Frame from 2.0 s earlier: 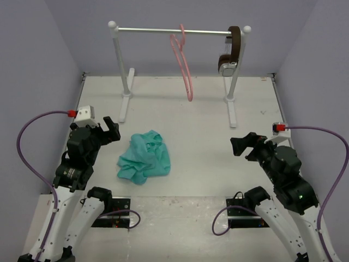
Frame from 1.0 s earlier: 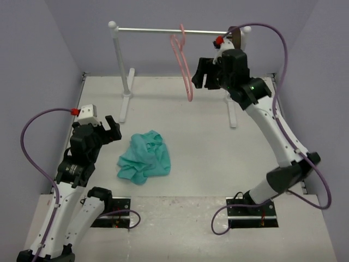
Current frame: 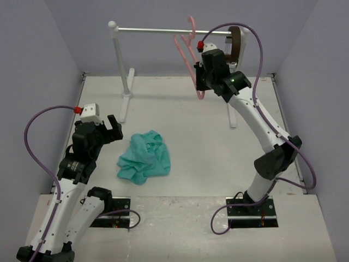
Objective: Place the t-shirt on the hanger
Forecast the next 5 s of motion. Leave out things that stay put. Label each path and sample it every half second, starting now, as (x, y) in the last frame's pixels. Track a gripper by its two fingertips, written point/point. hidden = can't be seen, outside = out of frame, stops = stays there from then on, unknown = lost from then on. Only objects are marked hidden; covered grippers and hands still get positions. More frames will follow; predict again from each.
pink plastic hanger: (190, 60) (202, 85) (222, 106) (244, 104) (246, 104) (234, 108) (227, 111) (225, 113) (223, 115) stops
teal t-shirt: (145, 157) (145, 157) (160, 151) (191, 142) (183, 161) stops
robot's left gripper: (99, 128)/(120, 125) (121, 137)/(139, 134) (152, 147)/(152, 147) (189, 133)/(189, 133) (163, 174)/(171, 182) (145, 133)/(162, 133) (165, 134)/(174, 134) (172, 136)/(173, 136) (166, 139)/(172, 139) (172, 146)/(172, 146) (182, 132)/(182, 132)
robot's right gripper: (197, 83)/(198, 83) (214, 123)/(215, 123) (231, 134)/(232, 134) (250, 135)/(250, 135) (249, 137)/(250, 137) (240, 138)/(240, 138) (235, 140)/(236, 140) (234, 141)/(235, 141) stops

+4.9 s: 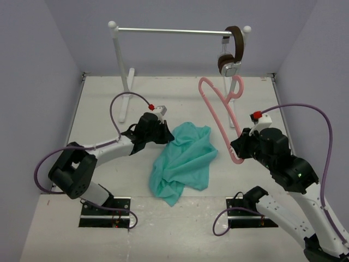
pink plastic hanger: (222, 116) (237, 117) (241, 117) (239, 117) (236, 118) (234, 118) (232, 118) (230, 118) (229, 120) (227, 121) (227, 126)
robot's left gripper: (174, 138)/(174, 138) (208, 148)/(209, 148) (200, 157)/(214, 165) (179, 147)/(187, 154) (178, 151)/(184, 157) (184, 144)/(190, 151) (183, 146)/(191, 155) (191, 149)/(197, 157) (195, 151)/(197, 154) (197, 142)/(198, 143) (197, 142)/(198, 143)
robot's right gripper: (232, 143)/(233, 142) (242, 144)/(243, 144) (245, 145)/(246, 145) (244, 145)/(245, 146) (242, 145)/(243, 145) (240, 145)/(241, 145) (239, 145)/(240, 145) (237, 145)/(238, 145) (236, 146)/(237, 146) (236, 148)/(237, 148) (236, 149)/(237, 149)

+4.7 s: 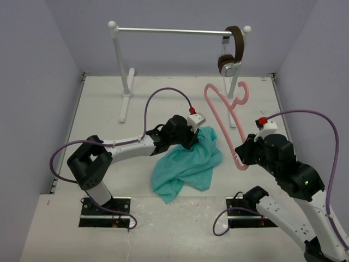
pink plastic hanger: (227, 122) (227, 128) (227, 135) (230, 148) (223, 143) (203, 121) (179, 113) (171, 109) (170, 97) (172, 92) (178, 89)
teal t-shirt: (187, 163) (188, 161) (188, 159) (187, 153) (188, 146) (184, 128) (174, 120) (166, 118) (158, 111) (163, 103) (166, 106)
robot's left gripper: (197, 140)/(198, 141) (194, 146)/(195, 146) (194, 120)/(194, 120) (196, 113)/(196, 113) (189, 112)/(190, 112) (182, 86)/(182, 86) (163, 85)/(163, 85) (164, 99)/(164, 99) (152, 96)/(152, 96) (175, 92)/(175, 92) (163, 78)/(182, 93)
robot's right gripper: (236, 149)/(237, 149) (235, 150)/(236, 150) (239, 162)/(240, 162) (242, 176)/(243, 176) (237, 164)/(238, 164) (203, 134)/(204, 134) (192, 138)/(192, 138) (180, 141)/(180, 141) (185, 128)/(186, 127) (182, 122)/(182, 122) (187, 119)/(187, 119)

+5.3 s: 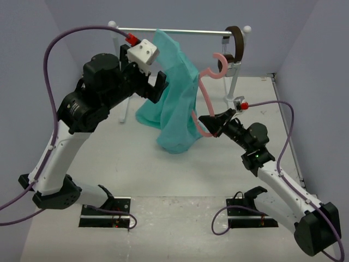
pink plastic hanger: (189, 85) (178, 111) (175, 126) (175, 128) (176, 122) (178, 118) (177, 120) (177, 123) (200, 119) (210, 120) (213, 125)
teal t-shirt: (172, 98) (169, 120) (169, 133) (168, 137) (167, 136) (166, 136) (169, 135) (176, 134) (198, 131) (208, 135) (215, 142)
robot's left gripper: (146, 65)/(168, 82) (156, 73)/(165, 102) (166, 111)/(167, 122) (162, 124)/(162, 125) (158, 118)/(158, 120) (165, 119)/(165, 120) (162, 119)/(162, 120) (161, 123)/(161, 124) (183, 117)/(183, 119) (197, 120)/(197, 121) (201, 126)/(201, 127)
robot's right gripper: (199, 118)/(200, 117) (203, 138)/(203, 138) (203, 144)/(203, 143) (203, 140)/(204, 133) (212, 129)/(221, 125) (179, 139)/(188, 142) (188, 141)/(188, 141) (230, 116)/(231, 116) (228, 105)/(228, 105) (223, 124)/(237, 123) (228, 121)/(245, 117)

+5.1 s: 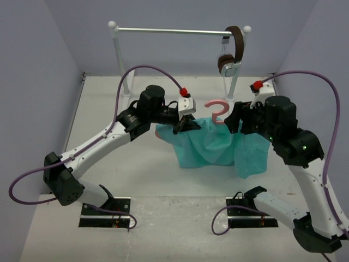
pink plastic hanger: (213, 127) (208, 120) (209, 132) (215, 131) (215, 128) (219, 122) (215, 123) (216, 121) (209, 115) (206, 75) (196, 71)
teal t-shirt: (217, 144) (211, 137) (216, 147) (220, 149) (214, 147) (217, 143) (213, 141) (208, 137) (205, 135) (203, 110) (201, 112)
robot's left gripper: (200, 126)/(201, 127) (198, 116)/(198, 117) (201, 130)/(200, 131) (194, 124)/(193, 135) (186, 122)/(186, 123) (172, 116)/(173, 117) (157, 103)/(157, 103) (145, 96)/(145, 96) (132, 91)/(149, 97) (108, 103)/(129, 108) (112, 129)/(132, 133)
robot's right gripper: (226, 120)/(242, 118) (235, 131)/(253, 128) (210, 119)/(218, 112) (210, 119)/(210, 119) (212, 117)/(212, 116) (217, 109)/(217, 109) (217, 107)/(217, 107) (218, 106)/(218, 106) (213, 104)/(214, 103) (210, 44)/(211, 44) (197, 53)/(197, 53)

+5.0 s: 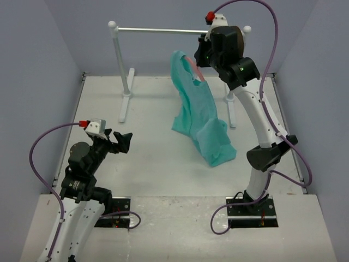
pink plastic hanger: (196, 71) (200, 58) (198, 56) (195, 65) (198, 61) (198, 52) (196, 49) (196, 48) (196, 47) (197, 49) (197, 51)
teal t-shirt: (201, 112) (200, 102) (199, 99) (198, 103) (198, 99) (196, 89) (196, 86) stops
robot's left gripper: (112, 129)/(131, 133) (114, 129)/(133, 133) (118, 130)/(137, 135) (119, 131)/(137, 136) (118, 130)/(137, 136) (122, 131)/(140, 138) stops
robot's right gripper: (197, 55)/(198, 55) (199, 43)/(200, 43) (200, 42)/(201, 42) (196, 55)/(196, 55) (198, 50)/(198, 50) (200, 32)/(201, 32) (198, 37)/(199, 37) (199, 37)/(199, 37) (199, 37)/(201, 36) (198, 39)/(200, 39) (186, 51)/(205, 51)

